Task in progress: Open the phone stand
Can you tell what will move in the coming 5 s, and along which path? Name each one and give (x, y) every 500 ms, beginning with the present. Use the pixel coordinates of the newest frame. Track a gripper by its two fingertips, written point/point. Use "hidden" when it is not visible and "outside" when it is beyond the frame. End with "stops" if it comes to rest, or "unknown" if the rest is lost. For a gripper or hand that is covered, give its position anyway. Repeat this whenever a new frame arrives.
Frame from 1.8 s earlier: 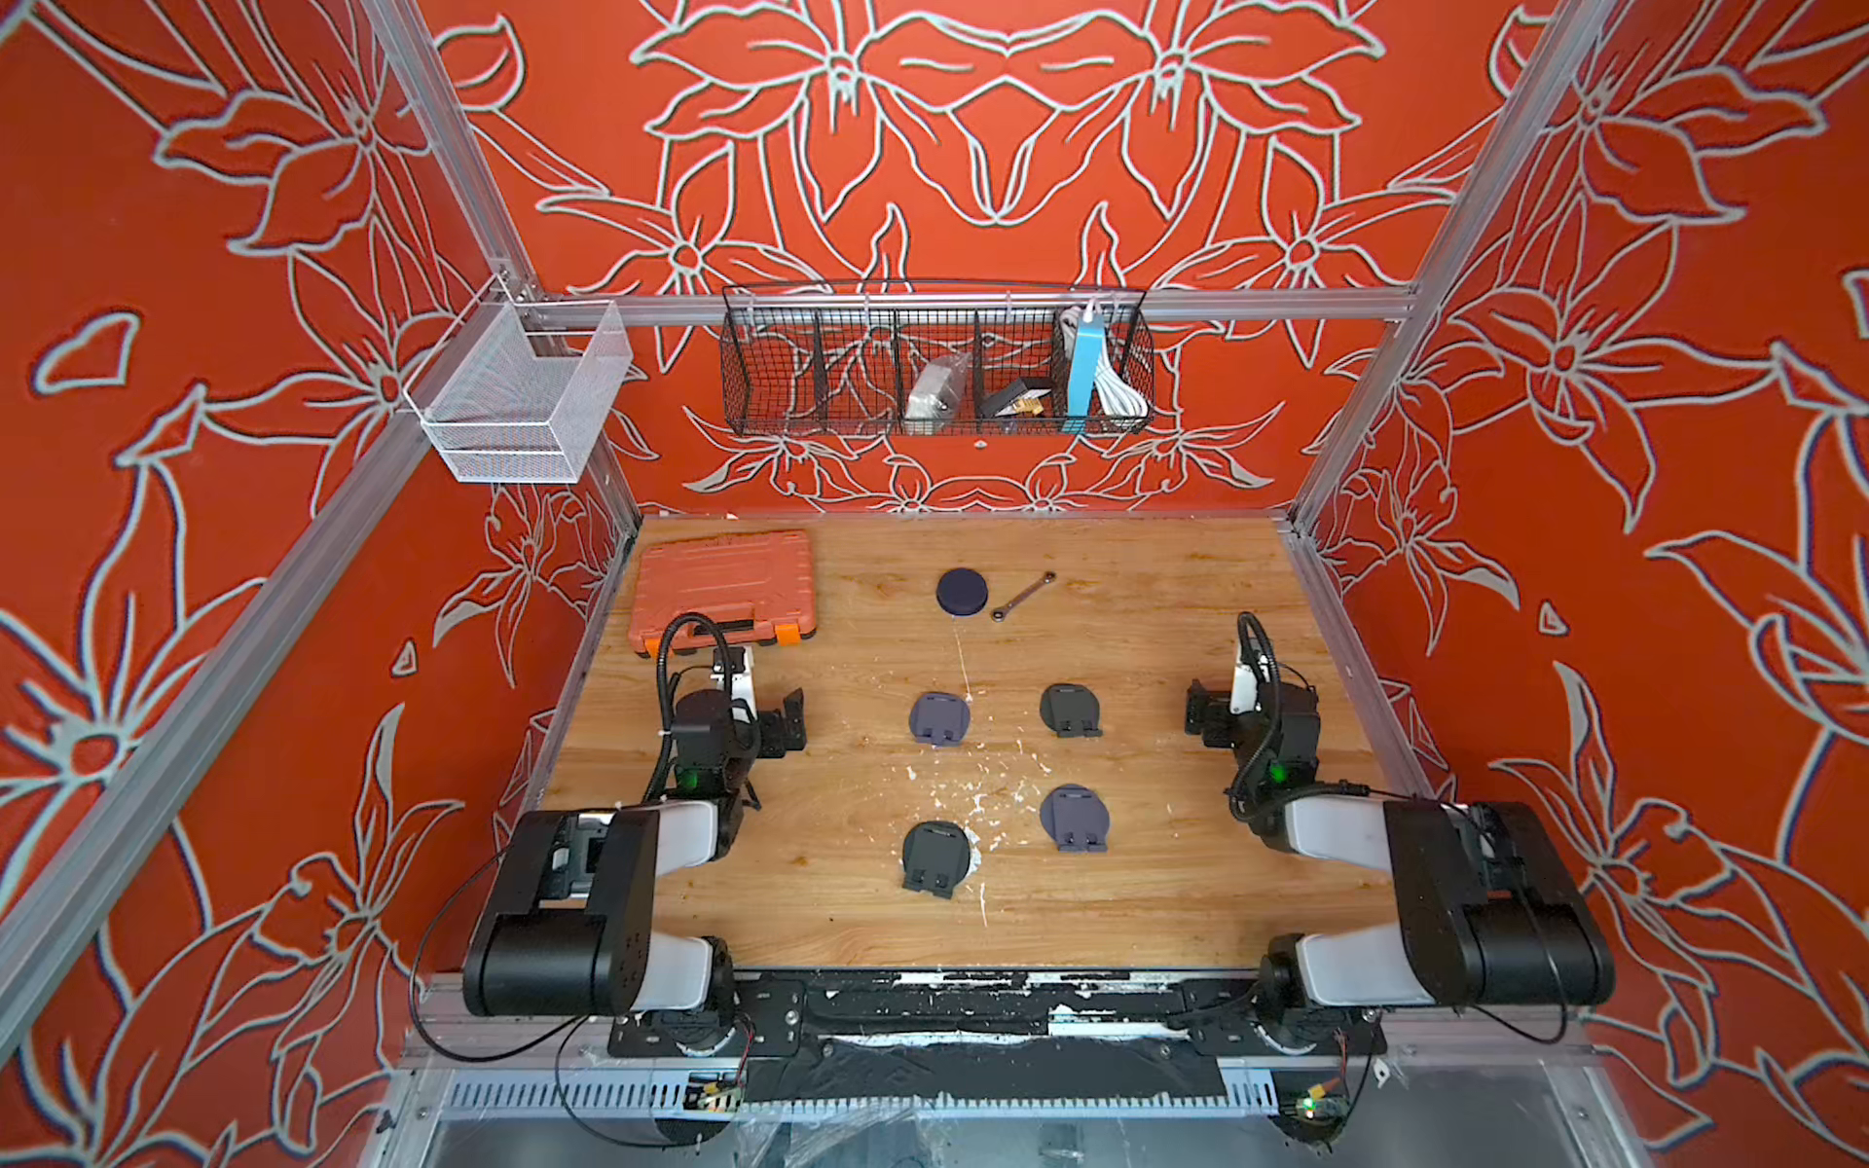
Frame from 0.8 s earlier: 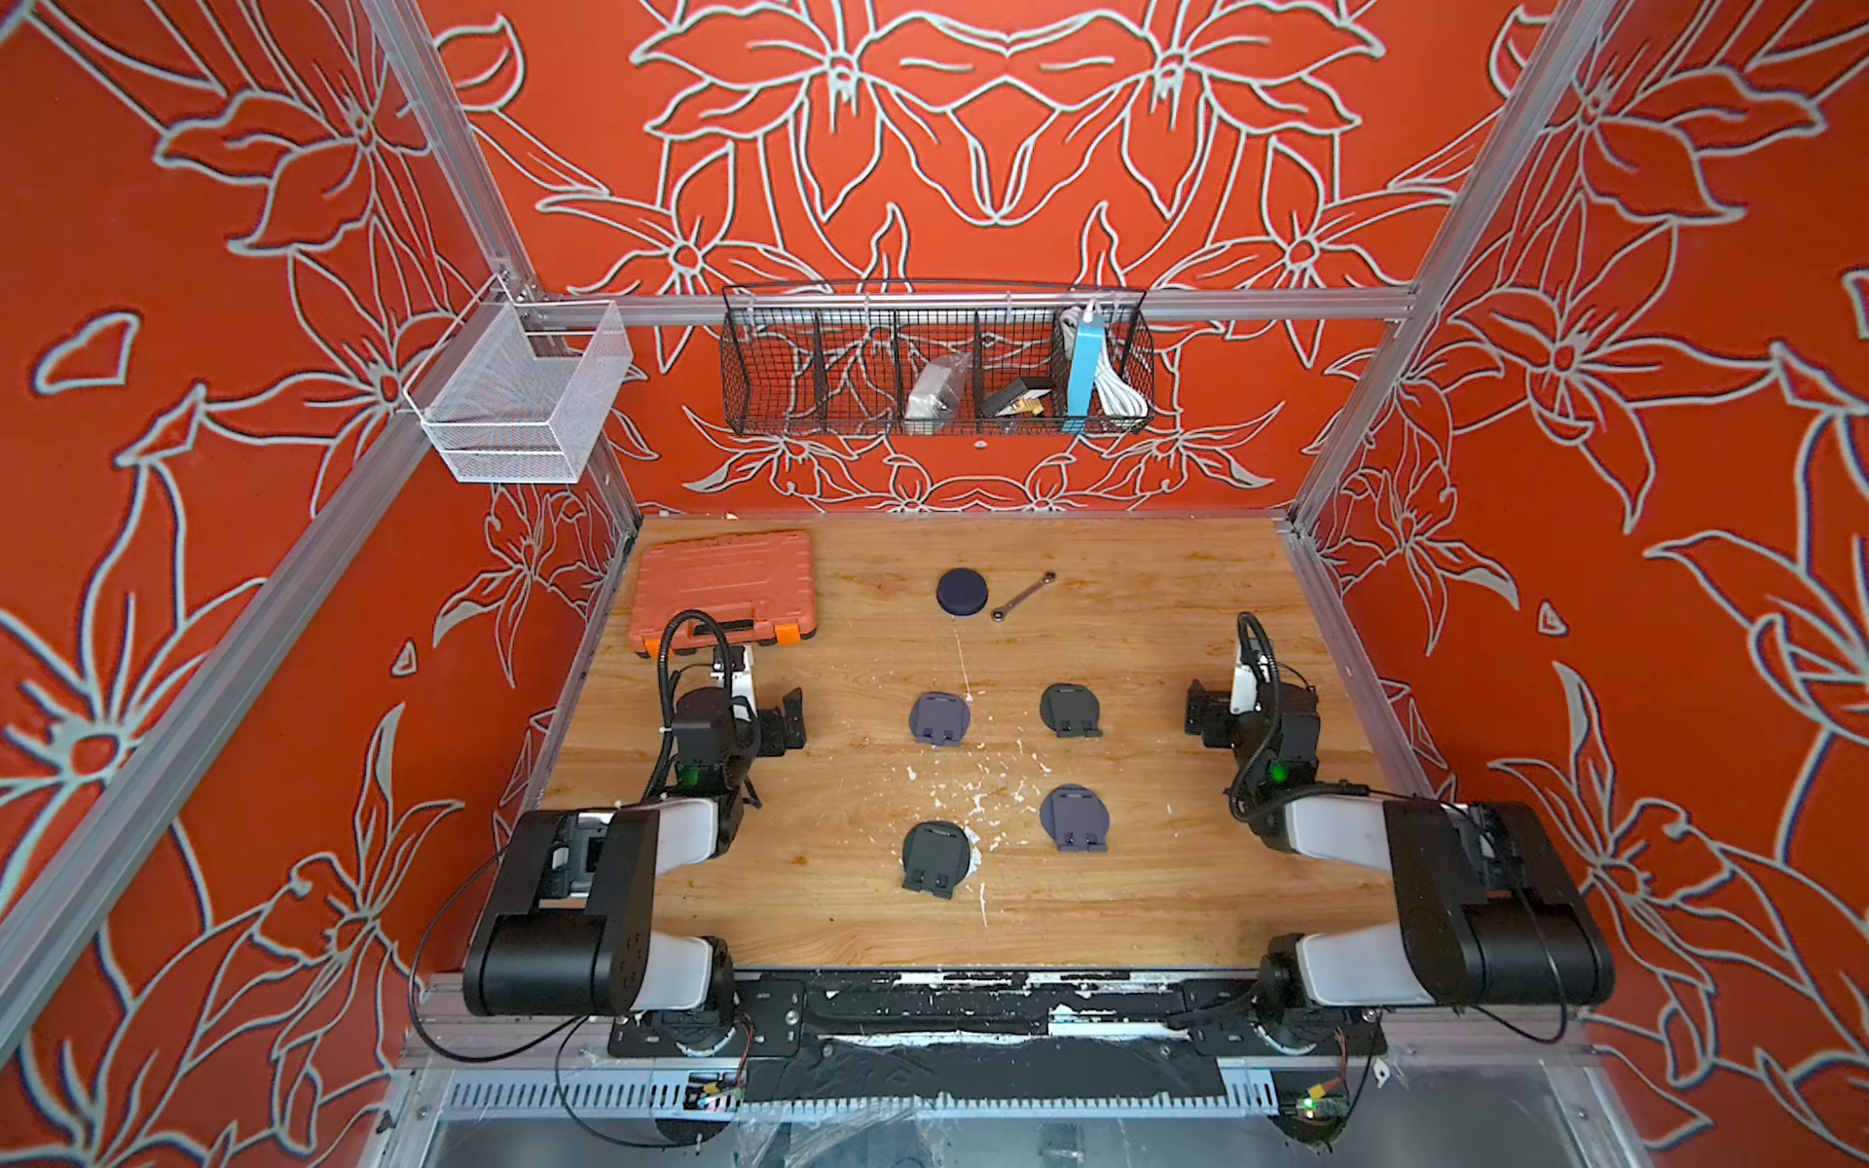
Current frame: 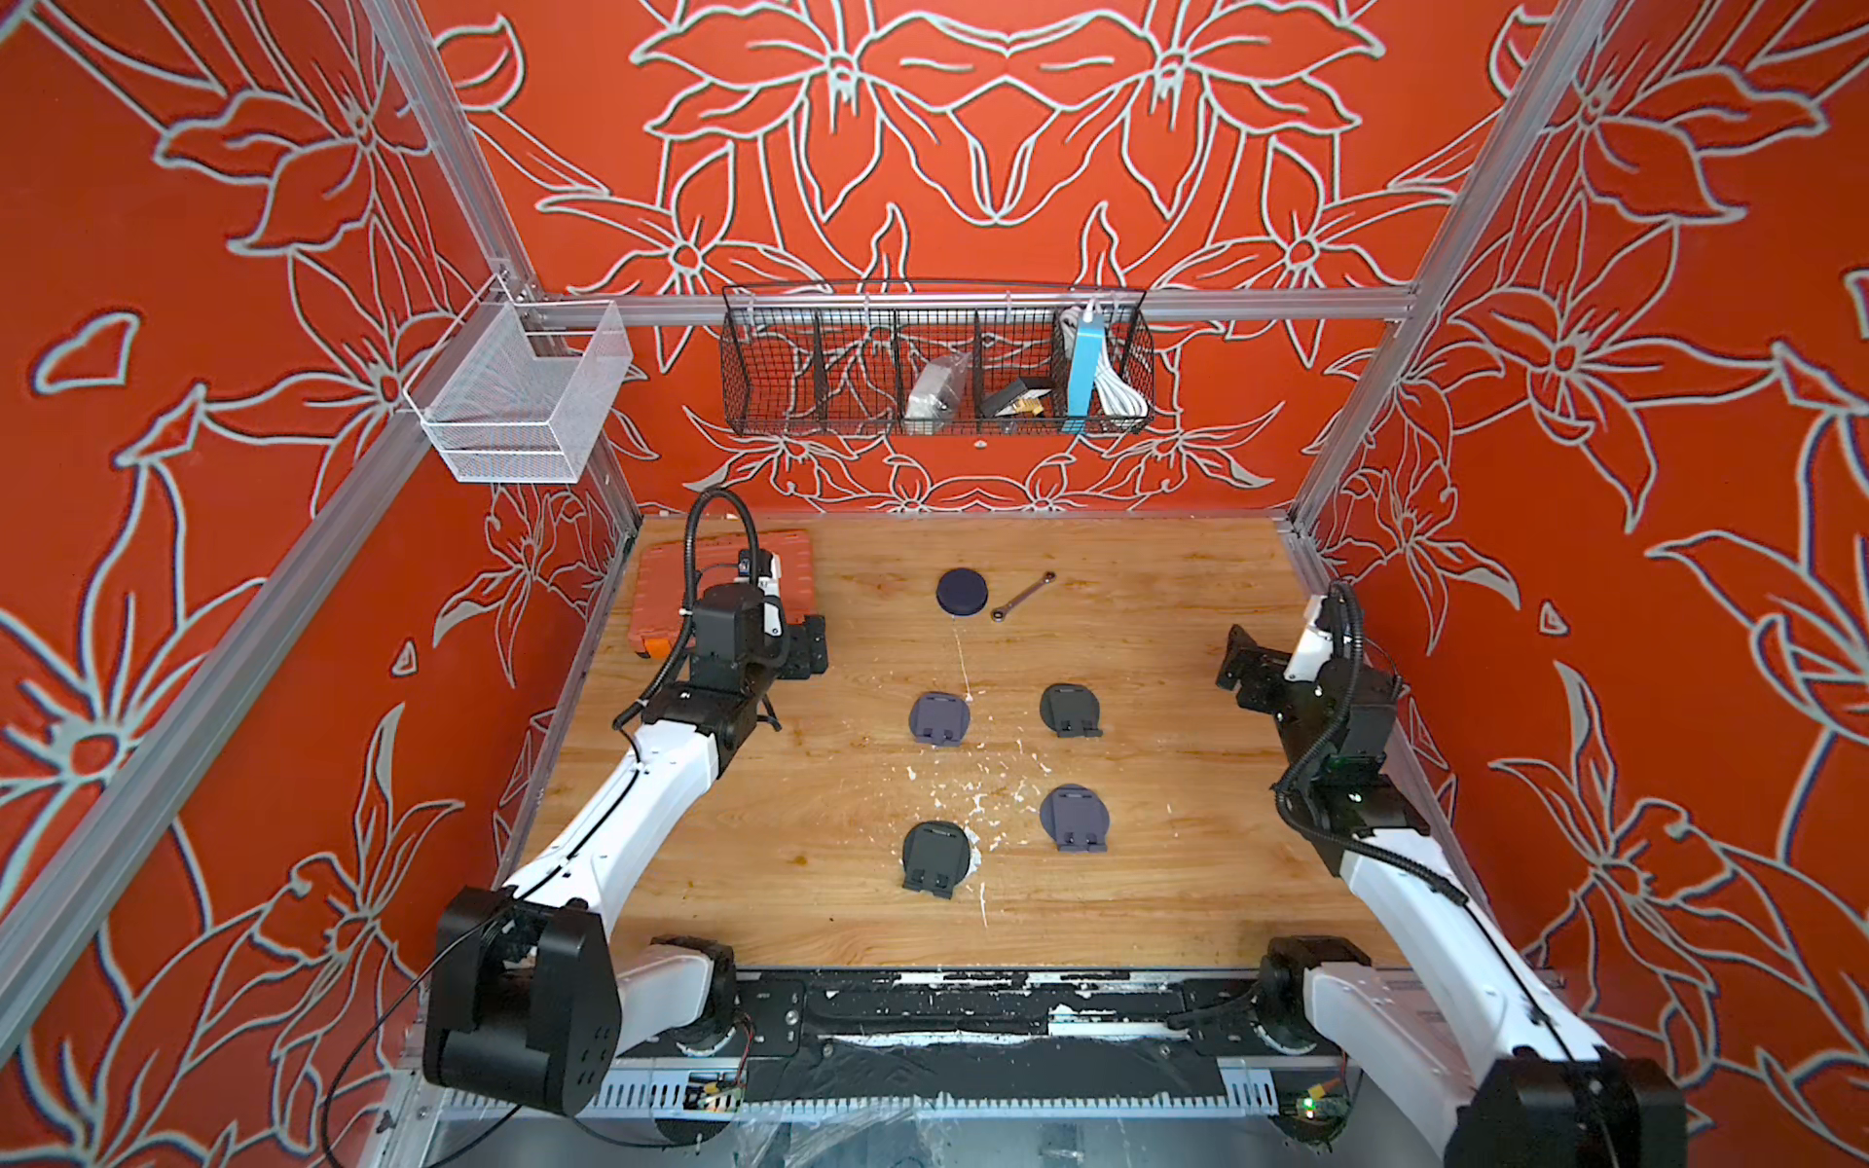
robot's left gripper: (759, 621)/(820, 621) (832, 660)/(890, 654) (897, 705)/(941, 696) (914, 705)/(951, 697) (926, 717)/(955, 710) (942, 720)/(951, 717) (958, 706)/(959, 706) (955, 720)/(956, 719) (946, 687)/(946, 686) stops
robot's right gripper: (1235, 628)/(1310, 644) (1199, 606)/(1256, 624) (1145, 648)/(1187, 662) (1086, 690)/(1122, 697) (1078, 695)/(1114, 701) (1079, 702)/(1115, 709) (1080, 702)/(1113, 709) (1075, 700)/(1101, 706) (1030, 706)/(1042, 709) (990, 722)/(998, 723) (984, 718)/(991, 720)

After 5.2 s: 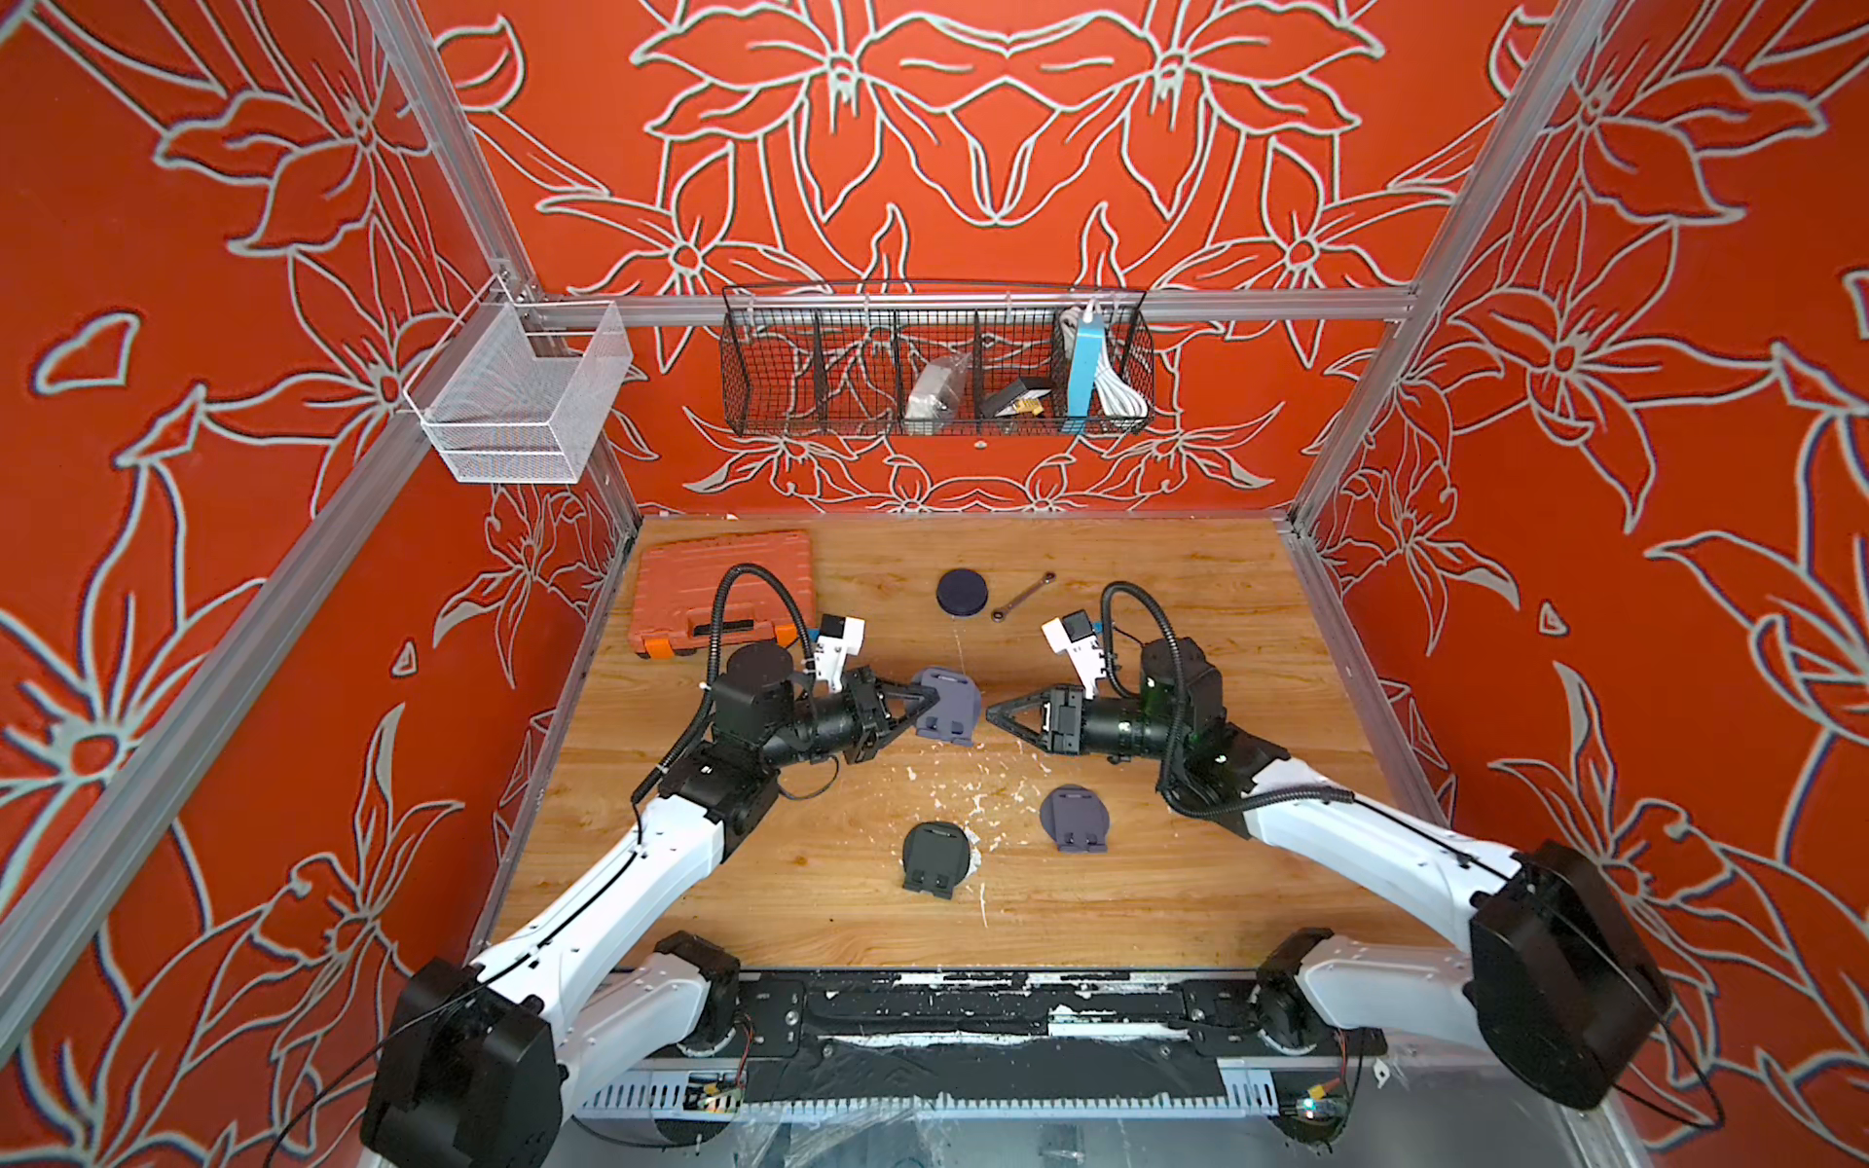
purple phone stand: (946, 704) (943, 704) (936, 694) (937, 689) (929, 680) (926, 680) (922, 685) (919, 691) (917, 698) (937, 756) (967, 733)
robot's left gripper: (936, 698)/(936, 697) (935, 699)/(936, 698) (929, 690)/(929, 689) (928, 686)/(928, 685) (924, 675)/(925, 674) (920, 668)/(920, 667) (915, 667)/(915, 666) (907, 684)/(908, 683) (905, 673)/(906, 673) (917, 623)/(917, 624) (916, 675)/(932, 678)
robot's right gripper: (988, 714)/(995, 715) (968, 717)/(975, 718) (943, 714)/(946, 715) (947, 708)/(947, 708) (938, 705)/(938, 705) (934, 708)/(934, 708) (928, 717)/(928, 717) (930, 720)/(930, 720) (933, 730)/(933, 730) (963, 772)/(963, 772) (991, 748)/(991, 748)

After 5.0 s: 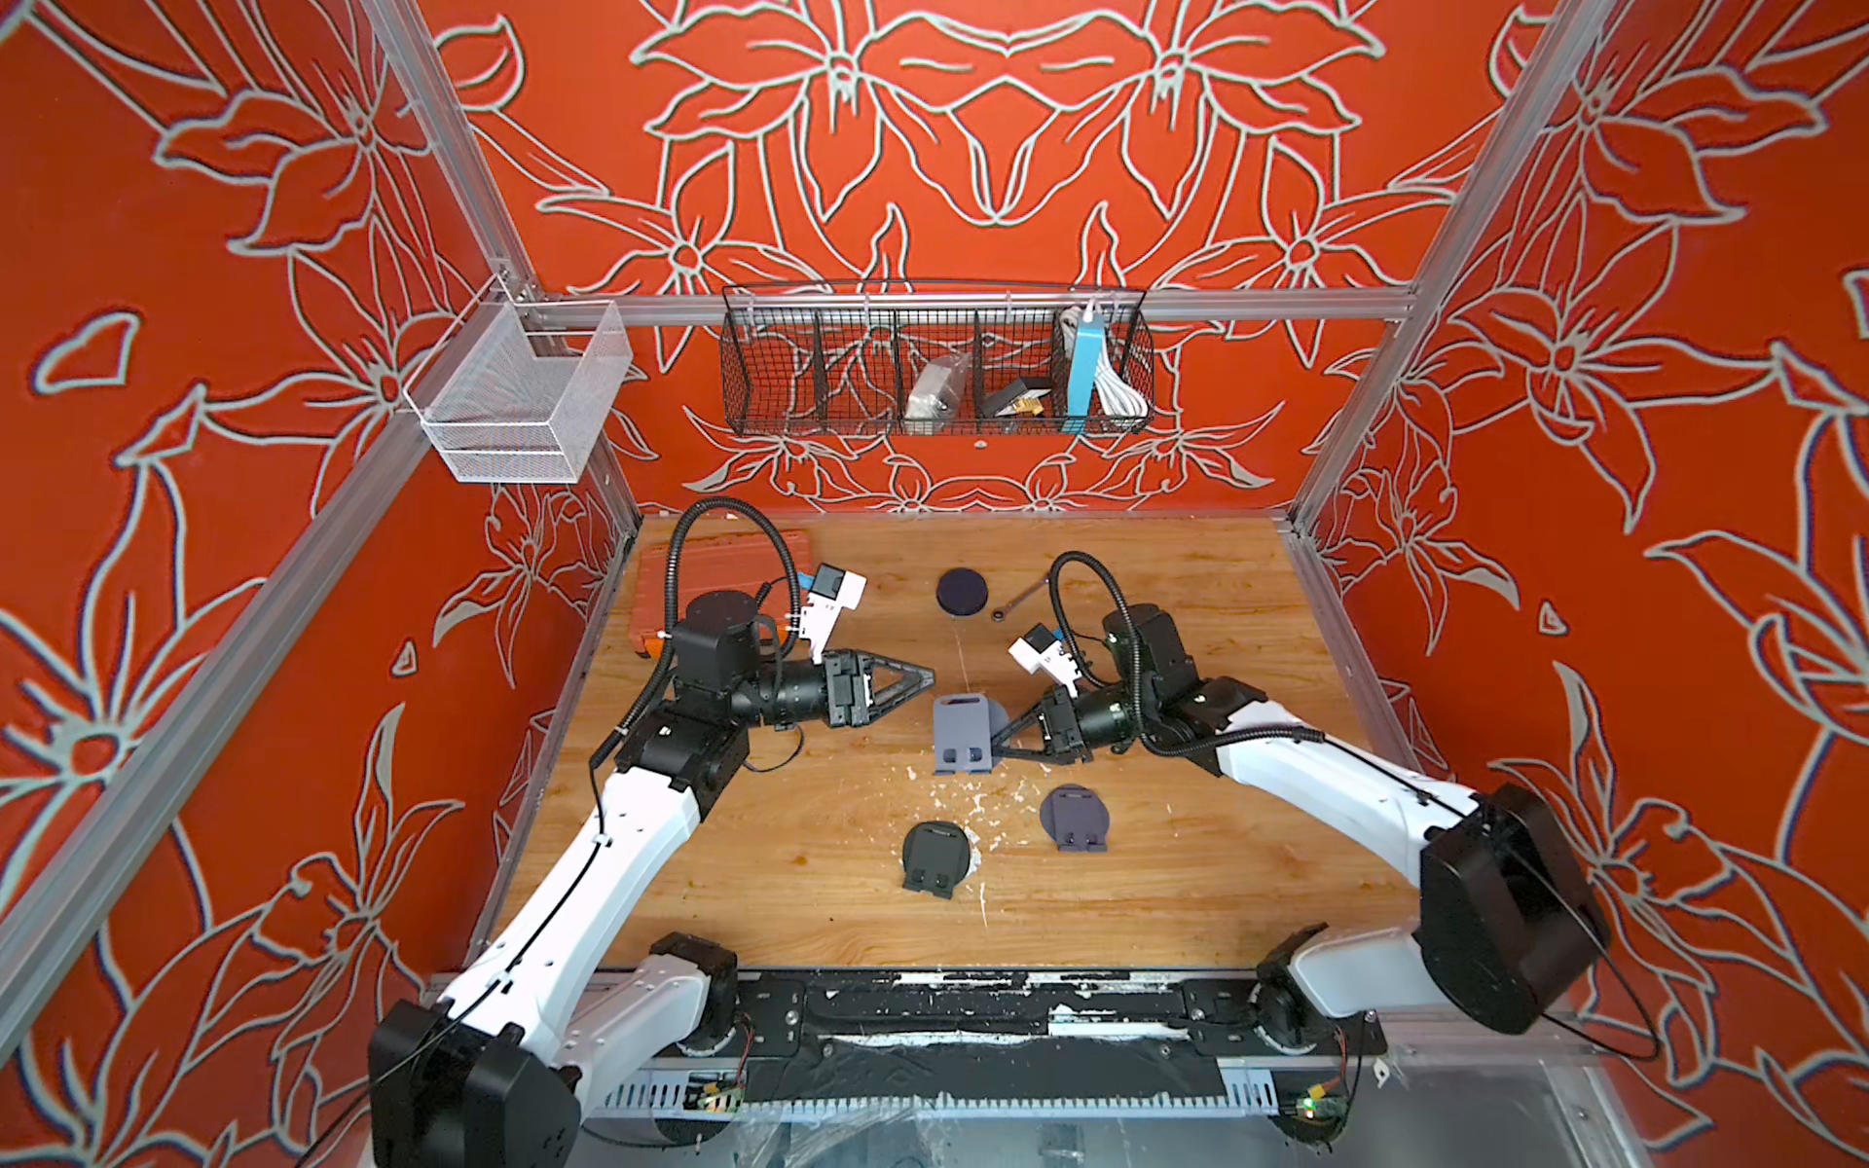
robot's left gripper: (916, 675)/(932, 678) (928, 701)/(945, 700) (946, 708)/(961, 707) (964, 708)/(970, 708) (973, 718)/(974, 718) (978, 700)/(979, 700) stops
robot's right gripper: (991, 748)/(991, 748) (992, 743)/(992, 743) (984, 746)/(984, 746) (980, 745)/(980, 745) (976, 745)/(976, 745) (972, 745)/(972, 745) (967, 741)/(967, 741) (978, 731)/(980, 734) (984, 710)/(988, 723) (961, 693)/(963, 703) (951, 697)/(951, 697)

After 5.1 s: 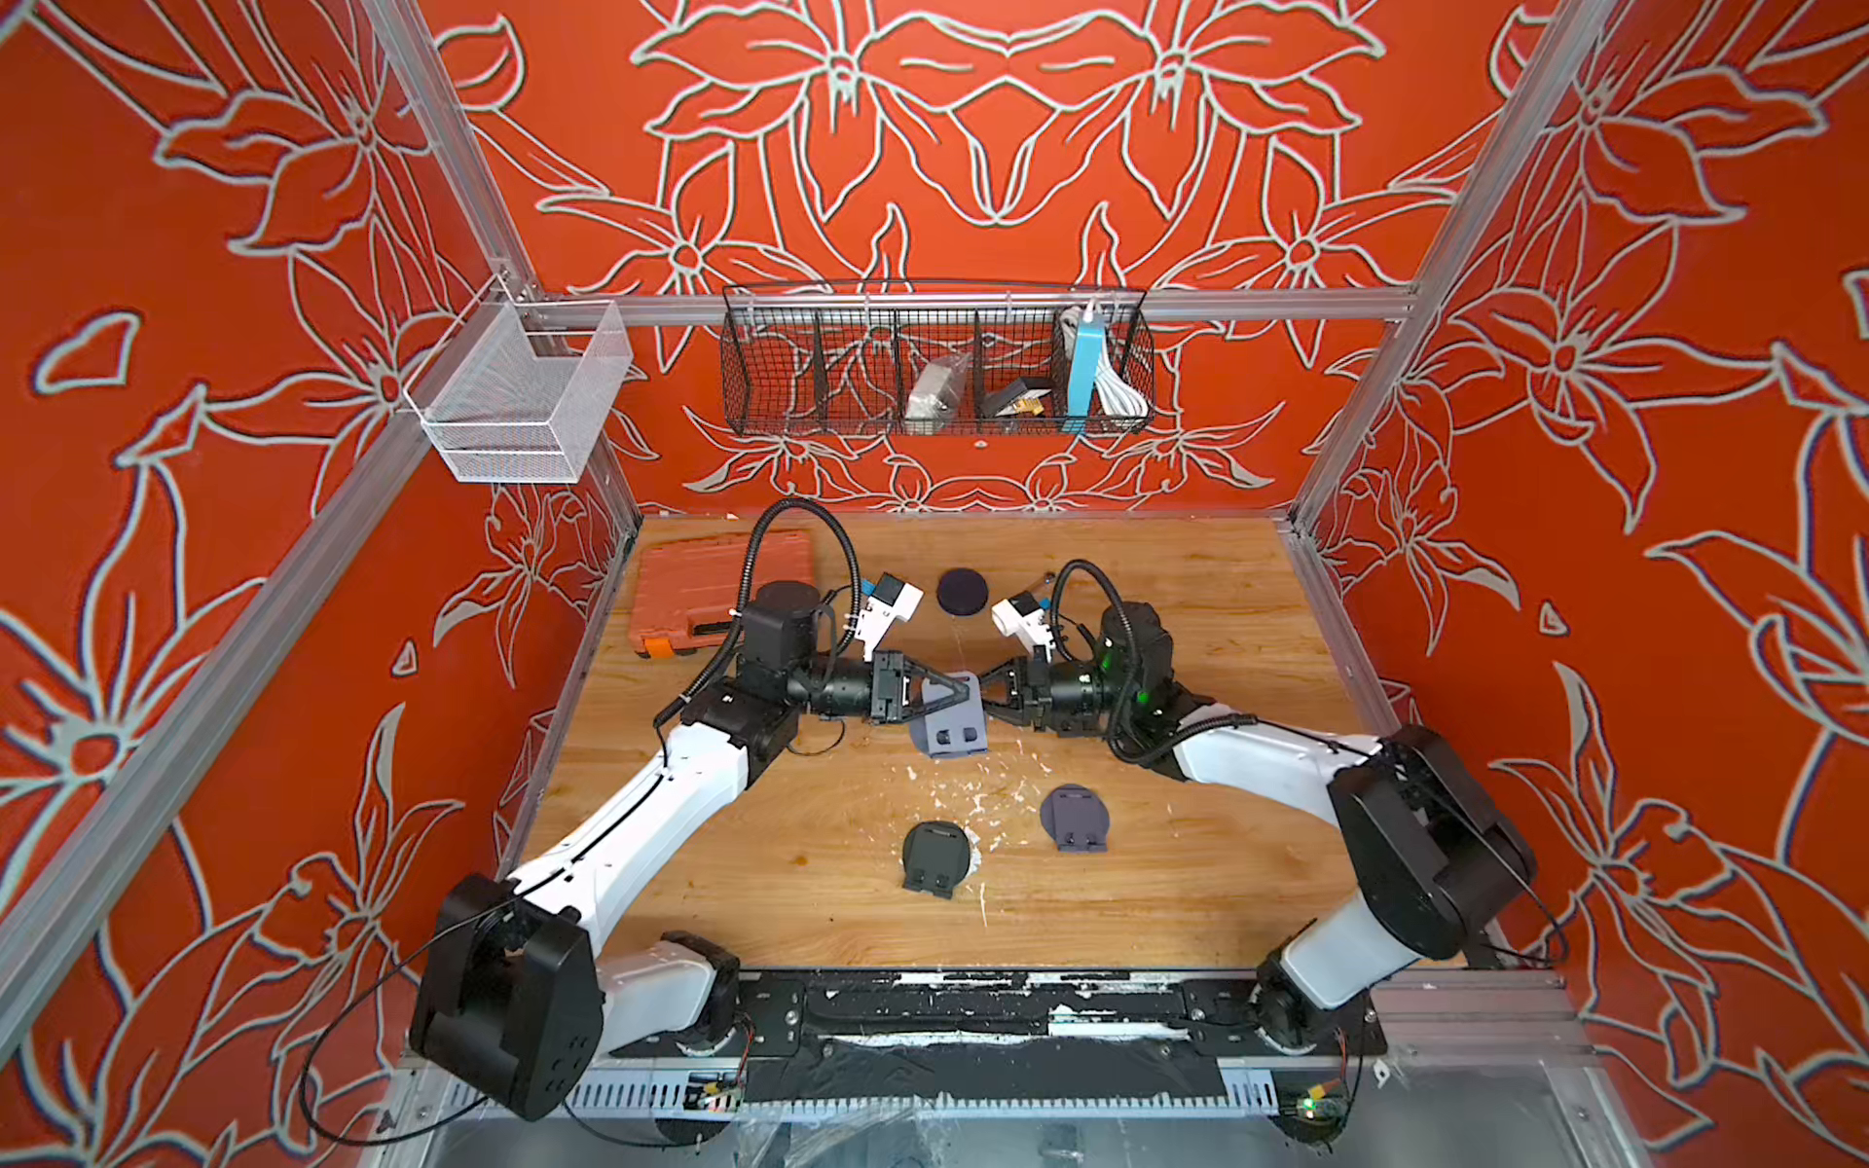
robot's left gripper: (967, 693)/(967, 693) (965, 672)/(965, 672) (958, 645)/(959, 645) (957, 651)/(958, 651) (938, 649)/(954, 652) (917, 705)/(938, 701) (948, 702)/(957, 701) (963, 695)/(964, 695) stops
robot's right gripper: (952, 699)/(952, 699) (955, 705)/(955, 705) (958, 710)/(958, 710) (956, 712)/(956, 712) (954, 737)/(954, 737) (966, 712)/(966, 712) stops

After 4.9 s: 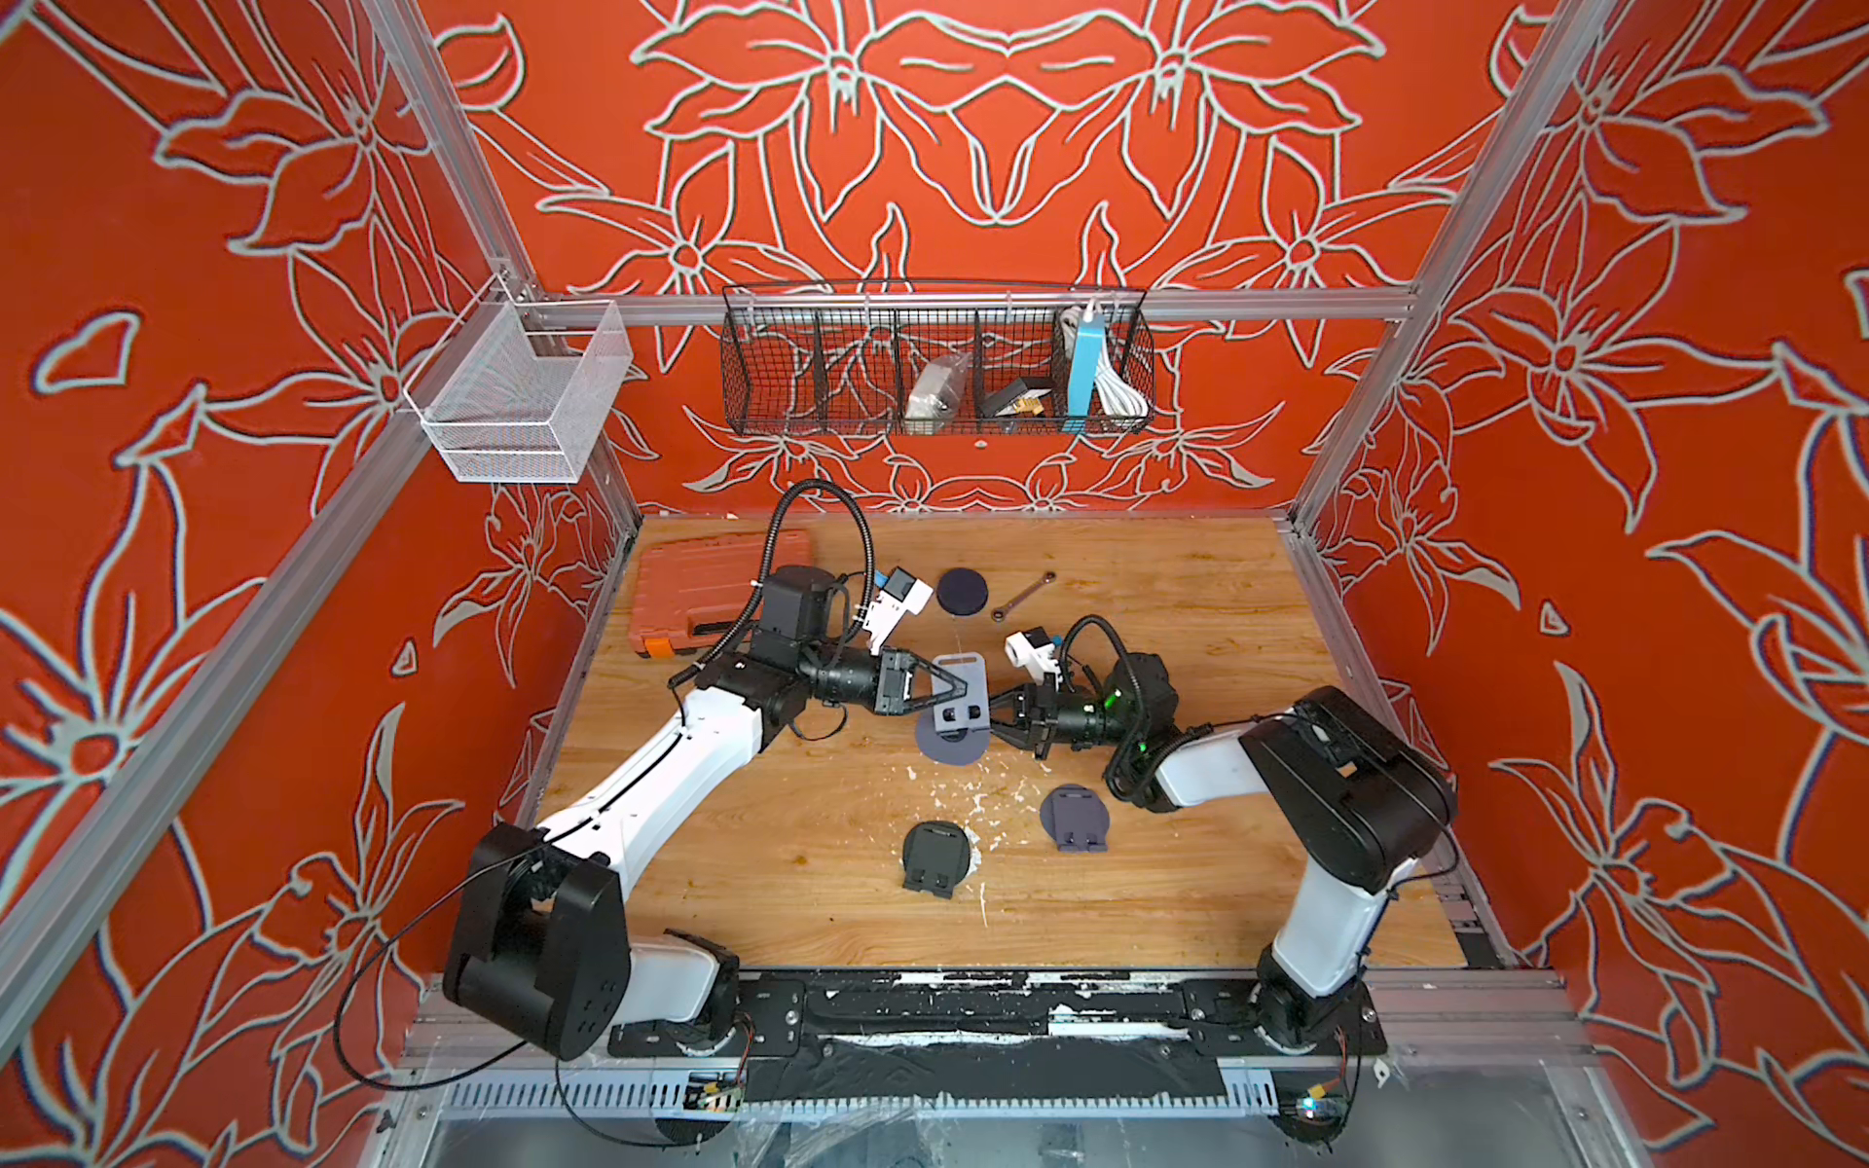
purple phone stand: (955, 710) (958, 698) (975, 668) (967, 665) (934, 689) stops
robot's left gripper: (962, 686)/(962, 686) (964, 682)/(964, 682) (983, 651)/(984, 651) (976, 647)/(976, 647) (941, 668)/(944, 668) (921, 674)/(936, 668) (882, 649)/(912, 644) (991, 678)/(1025, 682) (1035, 696)/(1069, 694) (1045, 698)/(1076, 695) (1055, 701)/(1080, 697)
robot's right gripper: (963, 718)/(963, 718) (975, 700)/(976, 704) (1033, 686)/(1038, 696) (1064, 688)/(1073, 693) (1069, 698)/(1080, 703) (1072, 699)/(1083, 704) (1078, 703)/(1090, 707) (1111, 698)/(1123, 703) (1136, 718)/(1147, 723) stops

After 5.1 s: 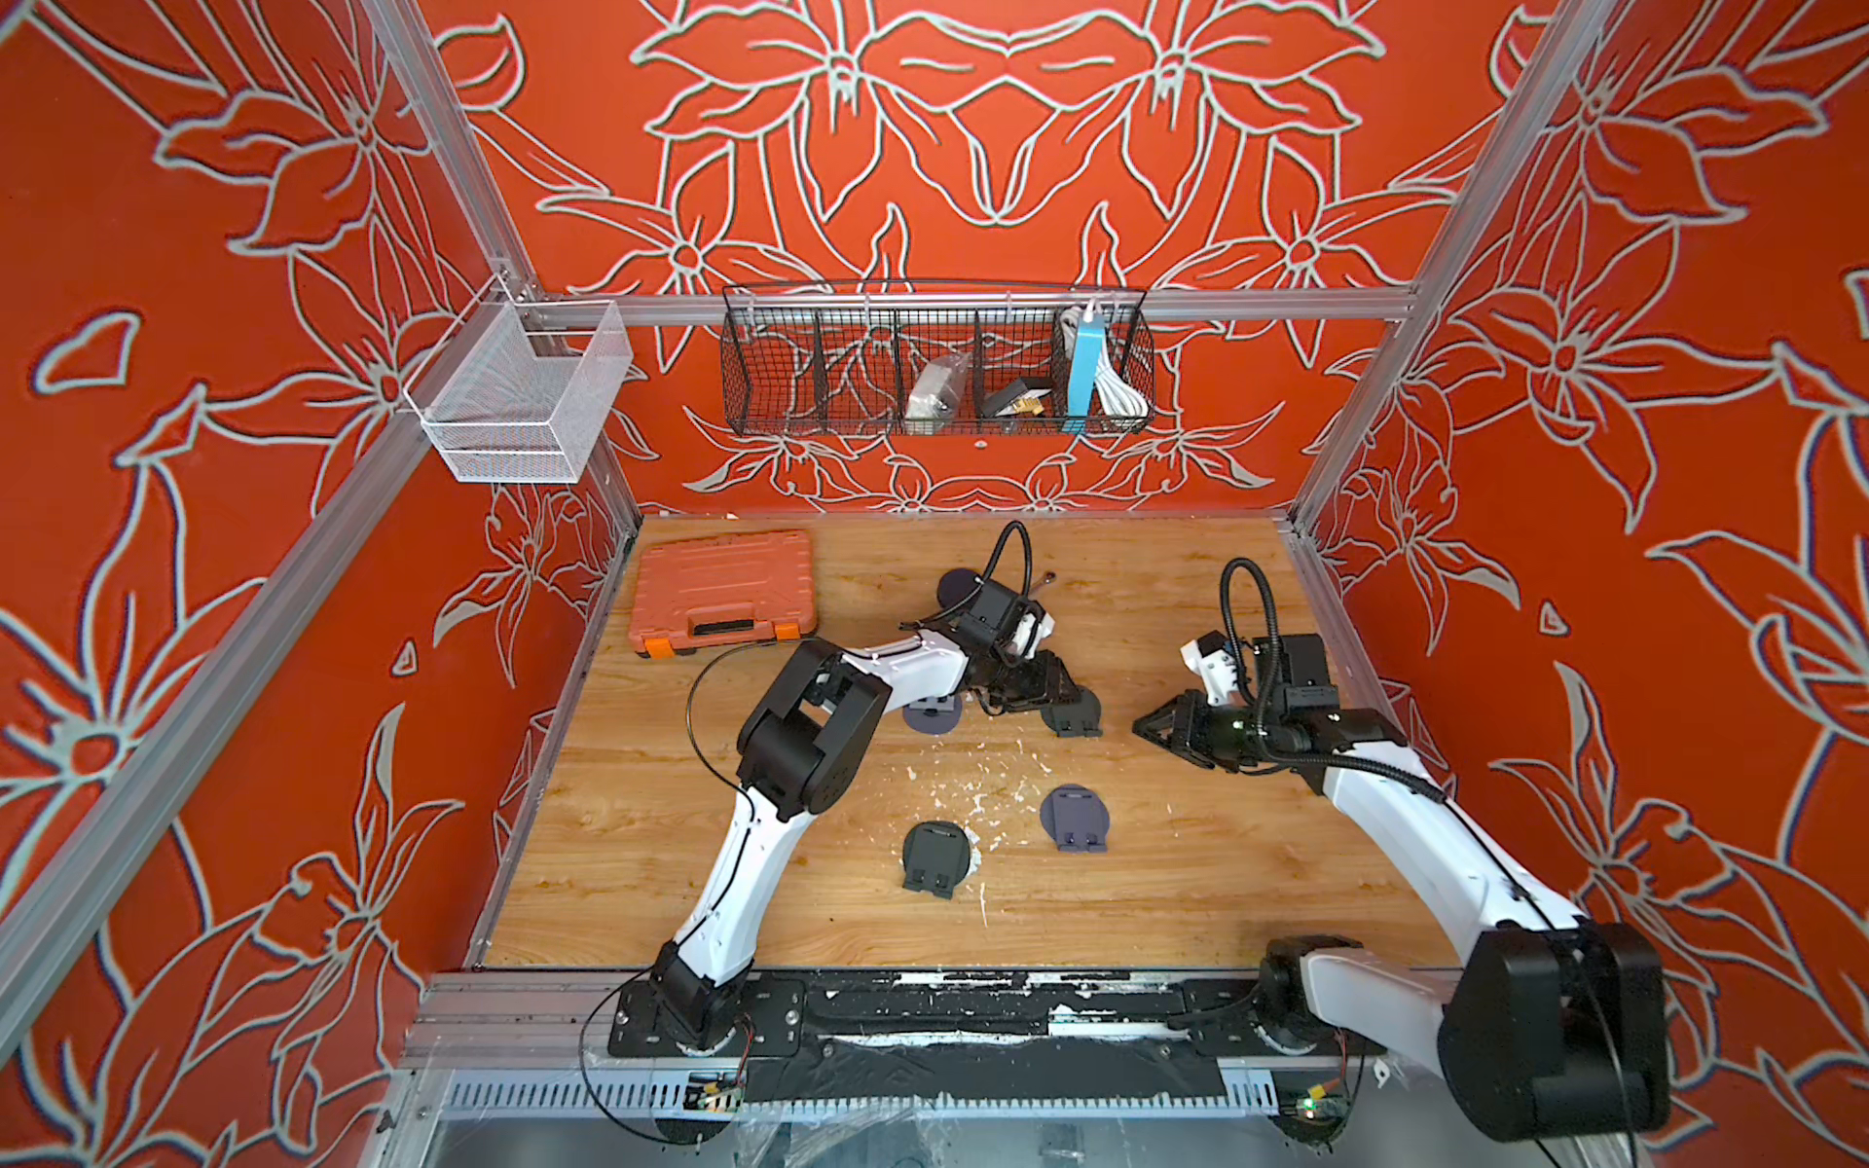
dark grey phone stand: (1069, 710) (1084, 710) (1072, 712) (1056, 694) (1051, 687) (1051, 686) (1051, 698) (1048, 698) (1036, 697) stops
robot's left gripper: (1057, 702)/(1081, 698) (1088, 691)/(1089, 691) (1079, 697)/(1080, 697) (1050, 652)/(1051, 652) (1042, 669)/(1042, 668) (1042, 666)/(1043, 665) (1046, 677)/(1046, 676) (1041, 681)/(1041, 680) (1033, 670)/(1033, 669) (1019, 642)/(1020, 642) (1013, 651)/(1014, 652)
robot's right gripper: (1136, 726)/(1146, 731) (1139, 725)/(1148, 730) (1146, 716)/(1155, 721) (1130, 699)/(1135, 705) (1100, 700)/(1103, 705) (1083, 709)/(1086, 713) (1077, 696)/(1080, 700) (1069, 687)/(1069, 688) (1051, 694)/(1051, 695) (1036, 721)/(1036, 722) (1039, 718)/(1039, 718)

